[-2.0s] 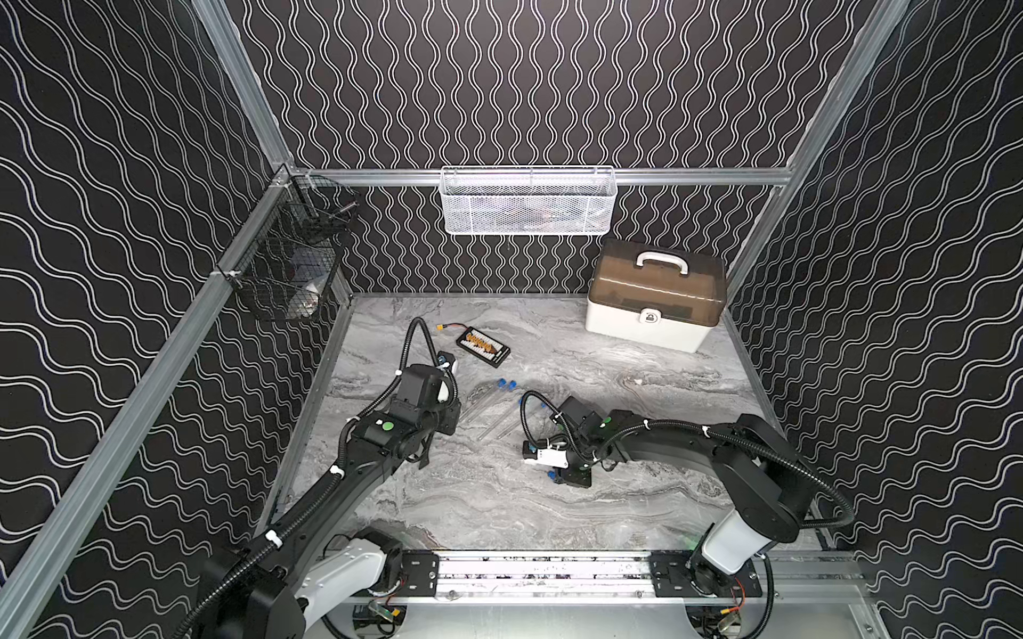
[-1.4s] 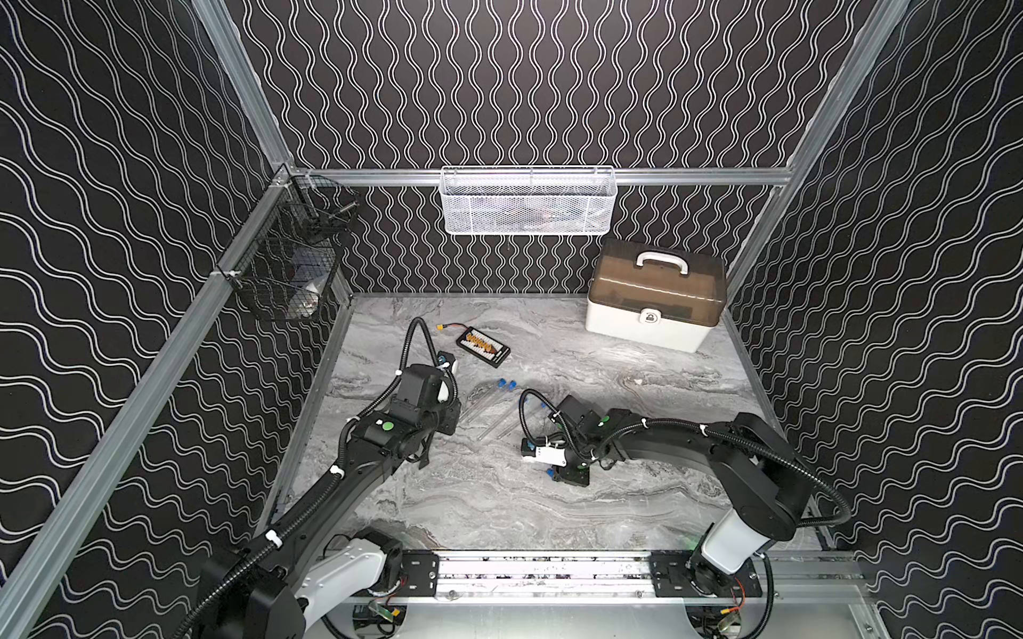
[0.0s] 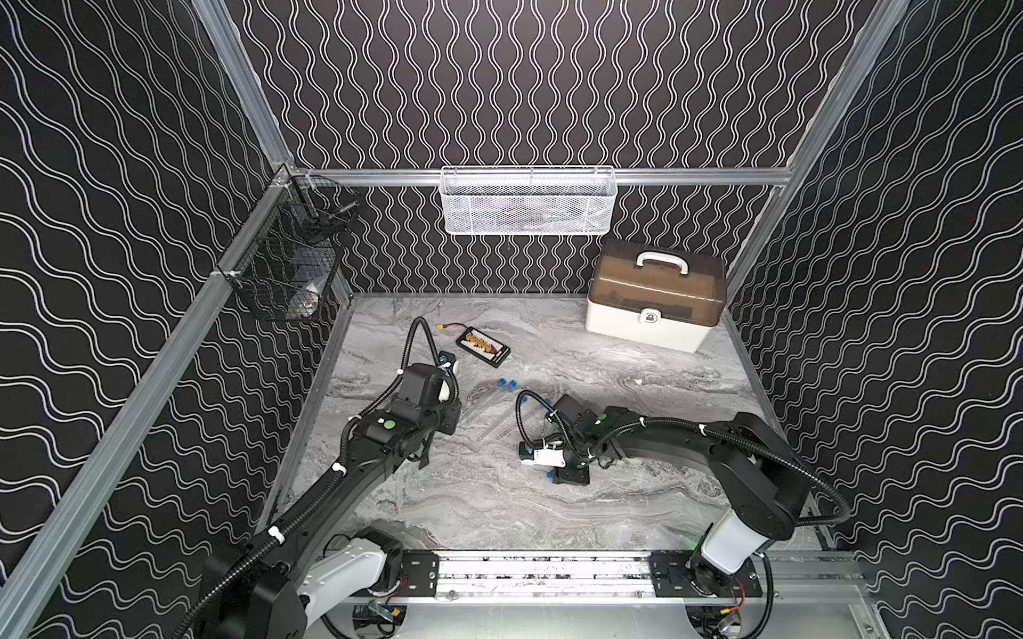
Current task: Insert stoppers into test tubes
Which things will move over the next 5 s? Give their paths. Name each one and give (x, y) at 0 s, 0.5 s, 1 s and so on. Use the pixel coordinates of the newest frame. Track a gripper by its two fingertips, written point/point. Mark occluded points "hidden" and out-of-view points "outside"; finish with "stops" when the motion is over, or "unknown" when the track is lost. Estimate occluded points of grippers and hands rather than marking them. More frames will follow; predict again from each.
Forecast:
blue stopper: (550, 474) (550, 474) (550, 474) (551, 468) (559, 462) (562, 454) (555, 448) (550, 450) stops
robot's left gripper: (445, 399)/(451, 401) (445, 398)/(451, 400) (444, 397)/(451, 399) (445, 396)/(451, 399) (465, 407)/(470, 412) (492, 443)/(493, 450) (502, 446)/(502, 453) stops
robot's right gripper: (555, 481)/(555, 465) (555, 481)/(554, 470) (555, 480)/(555, 474) (555, 471)/(555, 467) (565, 463)/(565, 459) (572, 457)/(572, 453) (557, 448)/(558, 445) (552, 454)/(553, 450) stops

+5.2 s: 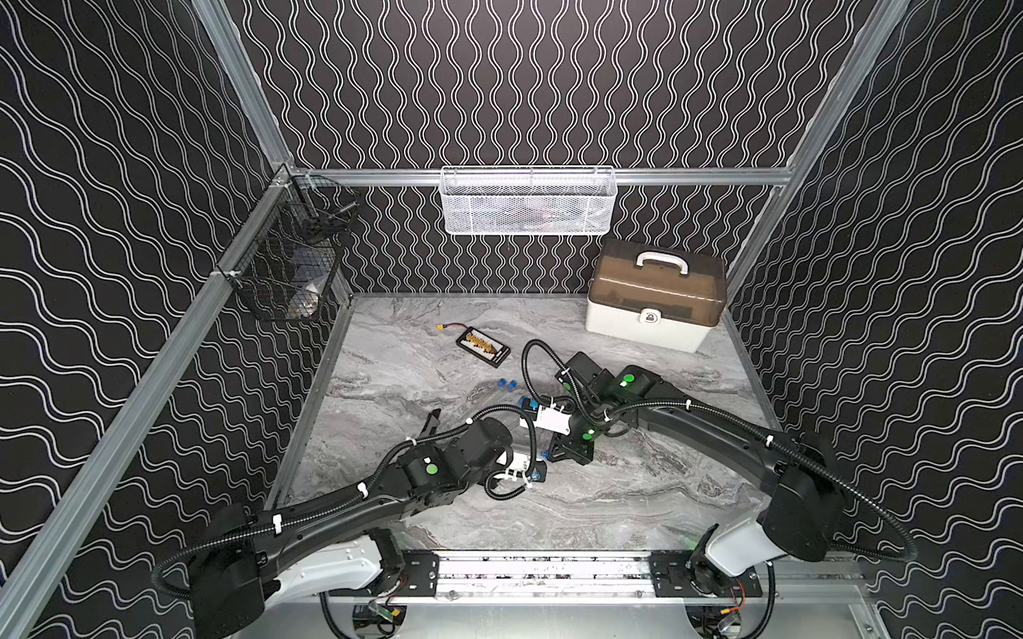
blue stopper: (543, 454) (544, 454) (544, 453) (550, 454) (565, 459) (568, 446) (568, 424) (566, 431) (566, 438) hidden (558, 430)
clear test tube: hidden hidden hidden hidden (533, 464) (538, 456) (541, 441) (538, 447) stops
robot's left gripper: (508, 441)/(506, 448) (511, 440)/(510, 447) (510, 441)/(509, 448) (510, 439)/(509, 446) (524, 443)/(523, 450) (531, 446)/(532, 453) (535, 445)/(539, 451) (532, 451)/(535, 456) (529, 453)/(533, 458) (527, 438)/(537, 453) (482, 378)/(510, 395)
robot's right gripper: (549, 456)/(550, 454) (549, 458)/(550, 455) (546, 457)/(547, 454) (547, 454)/(547, 452) (555, 437)/(560, 420) (592, 404)/(608, 399) (610, 397)/(628, 397) (612, 396)/(631, 396) (616, 396)/(634, 397) (620, 393)/(639, 393) (651, 384)/(678, 389)

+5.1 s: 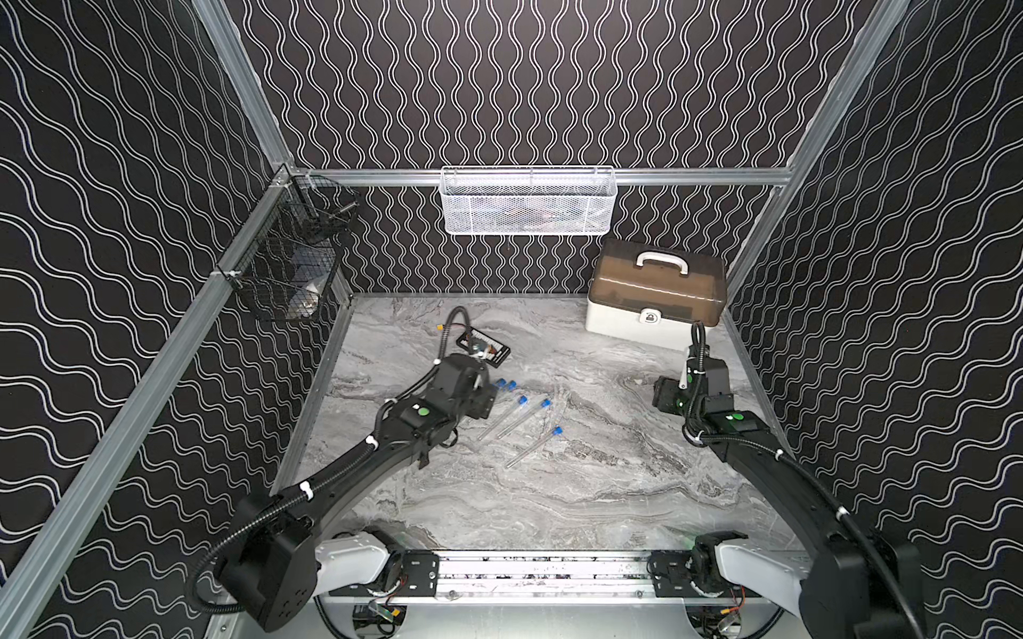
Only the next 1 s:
robot's left gripper: (454, 373)/(489, 388) (393, 395)/(433, 394) (405, 394)/(442, 396)

